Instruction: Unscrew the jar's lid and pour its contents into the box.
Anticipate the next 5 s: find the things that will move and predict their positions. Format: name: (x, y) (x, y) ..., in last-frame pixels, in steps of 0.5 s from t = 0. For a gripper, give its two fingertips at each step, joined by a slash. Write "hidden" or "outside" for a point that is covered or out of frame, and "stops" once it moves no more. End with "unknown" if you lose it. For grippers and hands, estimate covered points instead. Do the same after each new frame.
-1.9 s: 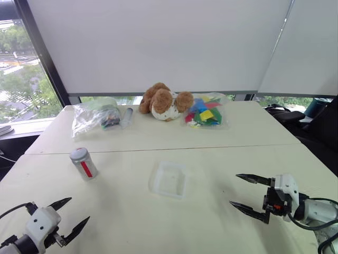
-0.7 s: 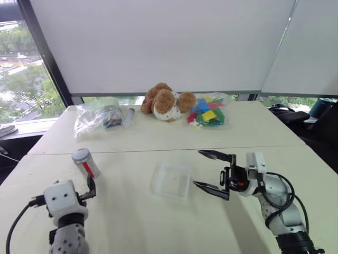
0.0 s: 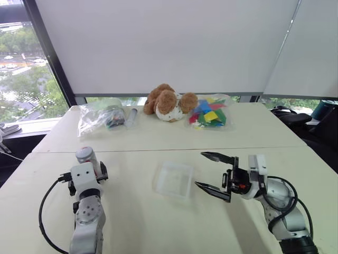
silver jar with red stripe: (89, 163) (89, 163) (93, 150) (141, 169) (159, 177) (165, 180) (169, 185) (165, 180) (162, 173) stops
gray lid with red mark: (84, 154) (84, 154) (87, 141) (139, 155) (158, 161) (164, 164) (168, 172) (164, 167) (161, 158) stops
left gripper: (74, 166)/(101, 161) (76, 158)/(101, 153) (82, 145)/(103, 143) (142, 159)/(152, 171) (162, 165)/(169, 181) (168, 167)/(175, 186) (172, 171)/(179, 195) (167, 167)/(175, 188) (165, 161)/(173, 177) stops
right gripper: (200, 153)/(194, 182) (200, 152)/(193, 181) (202, 149)/(194, 177) (167, 139)/(159, 164) (153, 146)/(145, 170) (152, 152)/(150, 174) (154, 156)/(163, 185) (155, 150)/(161, 181) (153, 141)/(149, 167) (152, 142)/(149, 168) (171, 145)/(171, 170)

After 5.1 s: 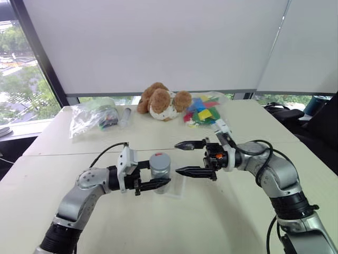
silver jar with red stripe: (161, 174) (160, 175) (160, 174) (160, 175) (160, 175) (161, 176) (161, 174) (151, 162) (142, 149) (146, 142) (158, 139)
gray lid with red mark: (160, 161) (160, 161) (160, 161) (159, 161) (159, 162) (160, 161) (171, 158) (199, 165) (228, 172) (239, 174) (241, 175)
left gripper: (164, 164)/(171, 179) (164, 164)/(171, 180) (164, 164)/(171, 179) (164, 164)/(170, 180) (164, 164)/(170, 180) (164, 164)/(172, 180) (164, 163)/(171, 179) (154, 152)/(161, 166) (144, 140)/(151, 153) (150, 136)/(156, 144) (162, 136)/(168, 136)
right gripper: (174, 146)/(175, 170) (152, 144)/(148, 169) (154, 144)/(151, 168) (162, 146)/(162, 170) (162, 148)/(164, 172) (153, 150)/(154, 170) (160, 149)/(160, 165) (194, 153)/(191, 171) (229, 158)/(222, 177) (233, 169)/(225, 191) (227, 174)/(218, 196)

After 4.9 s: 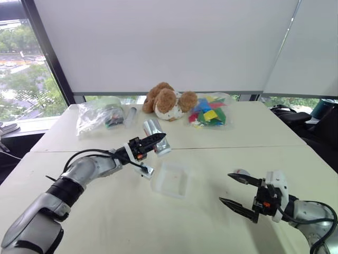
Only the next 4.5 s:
silver jar with red stripe: (157, 138) (165, 143) (157, 137) (150, 153) (155, 149) (166, 142) (158, 135) (95, 150) (79, 163) (68, 169)
small brown pellet: hidden hidden hidden hidden hidden (177, 190) (168, 189) stops
left gripper: (160, 135)/(166, 134) (171, 141)/(175, 145) (161, 135)/(163, 129) (153, 146)/(158, 153) (159, 144)/(165, 148) (172, 140)/(177, 143) (162, 133)/(166, 130) (86, 146)/(104, 147) (69, 158)/(89, 157) (54, 169)/(84, 166)
right gripper: (228, 175)/(219, 198) (224, 169)/(214, 190) (222, 169)/(212, 188) (221, 169)/(211, 189) (221, 169)/(211, 189) (222, 167)/(211, 187) (223, 171)/(212, 190) (208, 157)/(200, 184) (205, 160)/(198, 188) (205, 161)/(199, 189)

